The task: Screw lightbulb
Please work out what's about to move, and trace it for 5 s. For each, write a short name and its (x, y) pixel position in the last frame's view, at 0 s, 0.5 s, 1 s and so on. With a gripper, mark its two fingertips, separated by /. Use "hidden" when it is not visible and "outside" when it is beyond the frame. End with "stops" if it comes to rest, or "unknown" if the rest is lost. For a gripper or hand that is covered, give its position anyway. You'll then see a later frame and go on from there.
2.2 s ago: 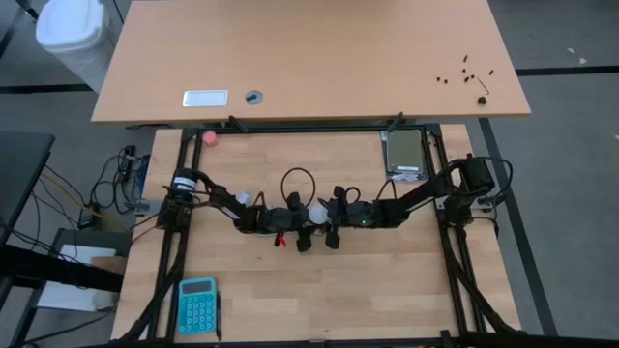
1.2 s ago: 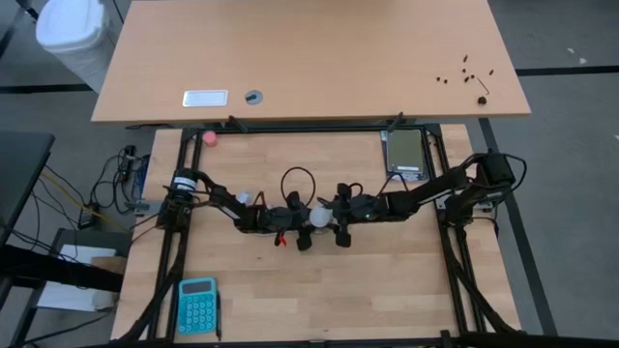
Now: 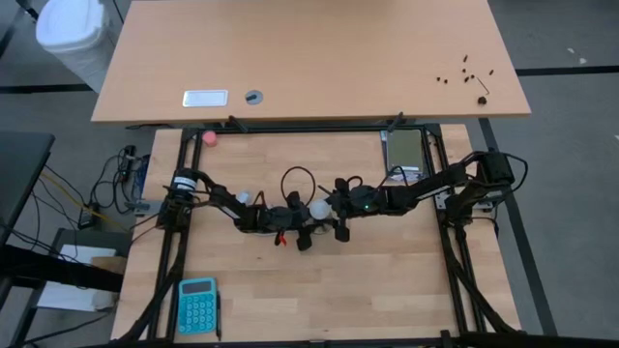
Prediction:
robot's right gripper: (316, 220)/(317, 205) (317, 218)/(317, 206) (319, 219)/(319, 207) (328, 219)/(329, 206) (321, 224)/(322, 210) (322, 226)/(323, 212) (324, 221)/(325, 207) (326, 228)/(326, 214) (324, 223)/(326, 209) stops

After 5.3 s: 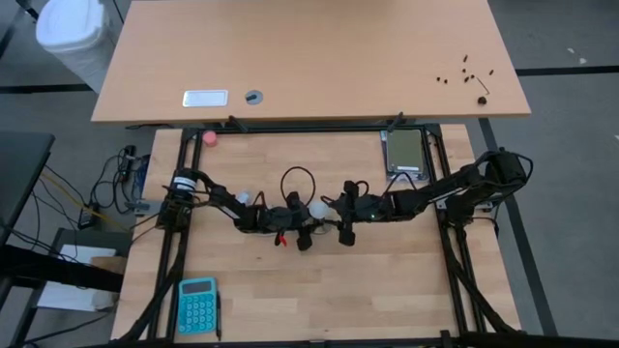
white light bulb: (318, 211) (321, 217) (320, 227) (320, 228) (321, 227) (323, 232) (334, 235) (357, 245) (365, 237) (362, 223) (358, 216)
round bulb socket: (320, 223) (321, 231) (322, 240) (322, 241) (322, 242) (321, 241) (321, 236) (318, 220) stops
robot's left gripper: (320, 213)/(323, 223) (322, 222)/(324, 233) (323, 231)/(322, 243) (323, 233)/(322, 244) (323, 233)/(322, 244) (323, 230)/(323, 241) (323, 229)/(323, 240) (318, 211)/(322, 222) (314, 203)/(322, 219) (314, 205)/(323, 224) (342, 223)/(347, 242)
robot's right gripper: (324, 219)/(325, 206) (330, 229)/(326, 216) (332, 231)/(325, 218) (332, 228)/(324, 218) (330, 235)/(322, 225) (330, 238)/(323, 227) (338, 230)/(333, 218) (342, 198)/(346, 189) (352, 208)/(355, 197) (357, 221)/(360, 210) (362, 225)/(367, 215)

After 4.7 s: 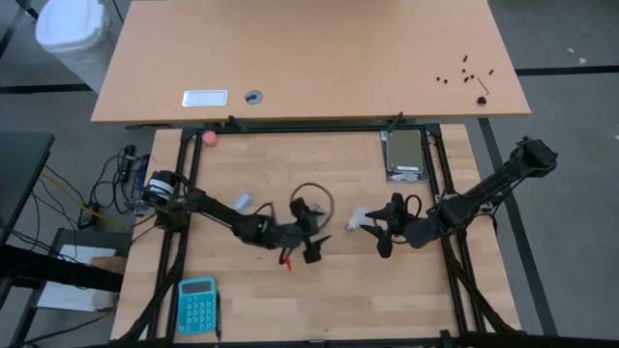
white light bulb: (361, 217) (356, 214) (360, 216) (364, 226) (369, 242) (366, 256) (369, 256) (375, 252) stops
round bulb socket: (316, 217) (317, 217) hidden hidden (327, 224) stops
robot's left gripper: (326, 214)/(332, 235) (346, 227)/(351, 244) (353, 216)/(362, 232) (353, 220)/(361, 236) (359, 229)/(363, 249) (356, 242)/(353, 261) (363, 249)/(358, 267) (369, 247)/(365, 266) (371, 244)/(370, 263) (371, 242)/(372, 261) (372, 240)/(374, 259)
robot's right gripper: (362, 226)/(365, 216) (363, 226)/(368, 216) (369, 227)/(374, 217) (371, 227)/(376, 216) (372, 226)/(377, 215) (373, 229)/(378, 218) (373, 228)/(378, 217) (372, 228)/(378, 217) (390, 246)/(391, 234) (389, 234)/(395, 225) (390, 240)/(396, 231)

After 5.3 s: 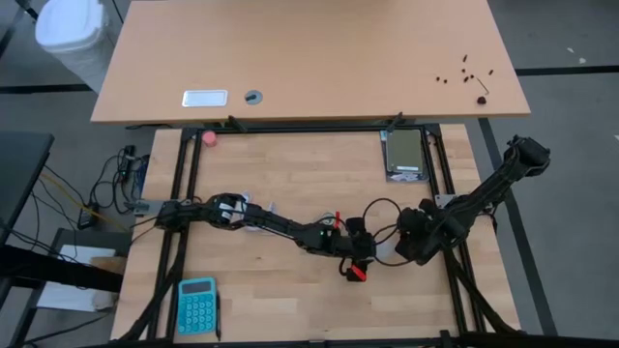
white light bulb: (378, 249) (376, 246) (376, 247) (374, 248) (372, 248) (376, 243) (382, 232) (390, 220) (390, 219) (380, 230) (359, 220)
robot's left gripper: (373, 240)/(374, 259) (372, 238)/(374, 257) (372, 238)/(375, 256) (365, 238)/(368, 256) (364, 240)/(366, 253) (370, 237)/(372, 250) (378, 223)/(380, 236) (384, 210)/(385, 225) (385, 210)/(385, 225) (377, 223)/(378, 237) (357, 212)/(359, 226)
robot's right gripper: (400, 232)/(405, 223) (401, 243)/(405, 233) (390, 242)/(394, 233) (385, 247)/(388, 237) (387, 245)/(390, 236) (394, 229)/(399, 220) (394, 217)/(398, 208) (400, 213)/(405, 201) (402, 210)/(408, 199) (398, 207)/(404, 196) (386, 216)/(389, 204)

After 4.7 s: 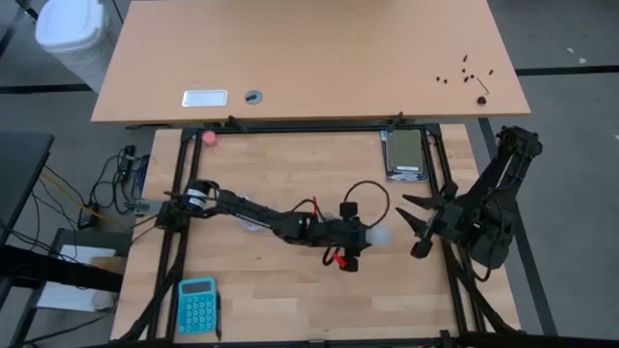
white light bulb: (376, 235) (347, 211) (341, 210) (335, 210) (330, 211) (327, 212) stops
robot's left gripper: (372, 227)/(372, 242) (346, 205)/(348, 219) (328, 201)/(331, 215) (329, 205)/(332, 217) (333, 206)/(335, 219) (332, 206)/(335, 218) (333, 208)/(336, 220) stops
robot's right gripper: (398, 209)/(403, 197) (372, 218)/(374, 205) (353, 212)/(354, 201) (344, 218)/(347, 209) (339, 211)/(342, 202) (337, 213)/(341, 205) (338, 218)/(341, 209) stops

